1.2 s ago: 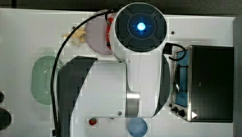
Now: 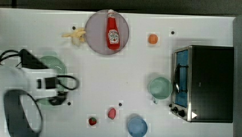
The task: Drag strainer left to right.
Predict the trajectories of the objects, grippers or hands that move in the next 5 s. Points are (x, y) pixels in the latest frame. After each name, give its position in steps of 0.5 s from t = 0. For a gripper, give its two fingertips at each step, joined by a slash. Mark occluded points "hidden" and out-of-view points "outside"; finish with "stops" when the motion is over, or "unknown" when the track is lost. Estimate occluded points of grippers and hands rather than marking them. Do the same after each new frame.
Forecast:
green oval strainer: (49, 80) (49, 80) (49, 80) (50, 80) (56, 82) (64, 84) (81, 84) (101, 84) (120, 84) (132, 84) (133, 84)
gripper: (60, 93)/(41, 77) (39, 98)/(31, 80) (49, 91)/(47, 75) (63, 88)/(63, 73) (69, 90)/(69, 75) (75, 91)/(76, 76) (92, 88)/(93, 73) (111, 89)/(111, 74) (129, 89)/(131, 74) (141, 89)/(142, 74) (140, 88)/(138, 73)

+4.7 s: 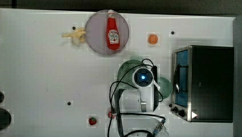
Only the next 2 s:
gripper: (142, 89)/(142, 74) (137, 87)/(133, 71) (130, 89)/(123, 70) (140, 102)/(128, 78) (140, 107)/(124, 82)

